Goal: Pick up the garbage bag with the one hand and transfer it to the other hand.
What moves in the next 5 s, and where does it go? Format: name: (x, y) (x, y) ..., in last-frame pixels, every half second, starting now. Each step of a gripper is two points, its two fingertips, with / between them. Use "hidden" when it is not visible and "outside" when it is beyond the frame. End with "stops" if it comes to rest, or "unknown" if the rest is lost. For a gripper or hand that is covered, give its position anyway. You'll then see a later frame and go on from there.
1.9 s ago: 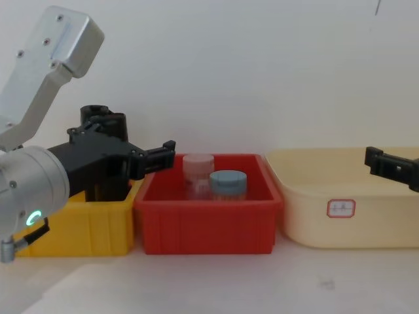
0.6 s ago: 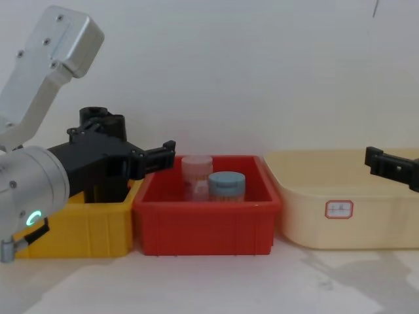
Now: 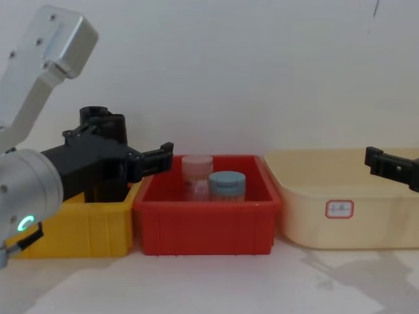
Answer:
black garbage bag roll: (107, 172) (107, 172) (107, 172) (107, 172) (107, 172) (107, 172) (108, 172) (110, 170) (111, 162) (112, 117) (126, 74)
left gripper: (168, 156)/(102, 132) (140, 178)/(76, 157) (122, 175)/(63, 156) (103, 173)/(51, 156) (117, 172)/(65, 158) (131, 171)/(81, 159) (143, 169)/(102, 157) (142, 163)/(128, 157) (140, 153)/(130, 148) (138, 106)/(129, 101) (151, 63)/(141, 57)
right gripper: (370, 158)/(418, 143) (370, 158)/(418, 143) (370, 158)/(418, 143) (370, 158)/(418, 143) (370, 158)/(418, 143) (370, 158)/(418, 143) (370, 158)/(418, 143) (369, 158)/(418, 143) (364, 158)/(418, 144) (344, 138)/(401, 123) (321, 125)/(374, 106)

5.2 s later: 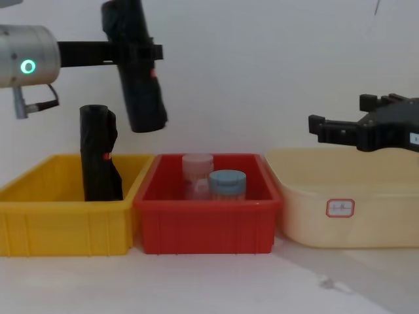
black garbage bag roll: (135, 64) (179, 71) (223, 77) (261, 83) (276, 85) (285, 89) (294, 91) (301, 89) stops
left gripper: (160, 52)/(149, 46) (204, 57)/(193, 52) (248, 63)/(238, 57) (287, 67)/(277, 61) (303, 69)/(292, 62) (313, 71)/(301, 65) (323, 73)/(311, 66) (331, 70)/(318, 64) (334, 68)/(321, 63) stops
right gripper: (314, 124)/(365, 103) (302, 129)/(353, 108) (291, 134)/(341, 112) (282, 140)/(333, 118) (281, 152)/(333, 133) (274, 150)/(326, 136) (273, 147)/(324, 135) (273, 153)/(322, 141) (275, 158)/(324, 145) (275, 158)/(323, 146) (271, 153)/(319, 142)

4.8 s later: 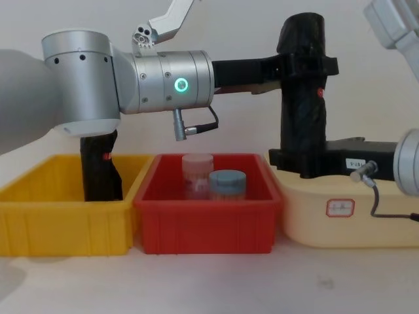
black garbage bag roll: (303, 87) (302, 85) (301, 84) (301, 85) (301, 85) (301, 86) (303, 82) (309, 83) (315, 93) (326, 100) (346, 96)
left gripper: (335, 66)/(323, 62) (335, 64)/(322, 61) (335, 65)/(322, 61) (335, 66)/(322, 62) (335, 66)/(323, 63) (336, 66)/(321, 64) (340, 62)/(307, 68) (329, 47)/(290, 66) (312, 26)/(276, 55) (294, 13)/(254, 44) (262, 11)/(220, 40)
right gripper: (273, 158)/(322, 145) (267, 147)/(316, 137) (264, 140)/(311, 132) (263, 139)/(308, 131) (261, 138)/(306, 131) (262, 137)/(292, 131) (265, 133)/(279, 129) (271, 133)/(282, 129) (280, 141)/(290, 137) (293, 146)/(303, 142) (311, 138)/(322, 135)

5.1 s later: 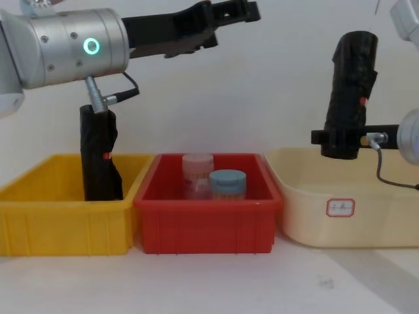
black garbage bag roll: (350, 95) (338, 128) (302, 196) stops
toothpick jar with blue lid: (228, 198) (228, 198) (228, 198) (228, 198) (228, 198) (228, 198) (228, 198) (228, 197) (227, 192) (227, 188) (243, 126)
left gripper: (255, 11)/(213, 39) (213, 18)/(169, 41) (176, 23)/(130, 41) (164, 24)/(117, 41) (152, 24)/(104, 40) (145, 25)/(97, 40) stops
right gripper: (315, 137)/(325, 134) (316, 134)/(343, 132) (307, 134)/(345, 133) (277, 141)/(313, 138) (247, 149)/(281, 144) (217, 160)/(248, 153) (197, 172)/(227, 163) (194, 182)/(220, 171) (198, 180)/(216, 171) (203, 178)/(212, 171) (222, 103)/(232, 99)

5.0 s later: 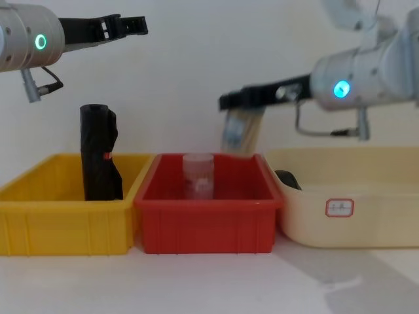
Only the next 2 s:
toothpick jar with blue lid: (243, 126) (302, 98) hidden hidden hidden
left gripper: (145, 25)/(97, 40) (145, 25)/(97, 40) (145, 25)/(97, 40) (154, 26)/(107, 41) (176, 32)/(130, 49)
right gripper: (222, 103)/(232, 99) (283, 71)/(293, 68) (302, 94)/(334, 87) (302, 95)/(340, 90) (291, 98)/(338, 94)

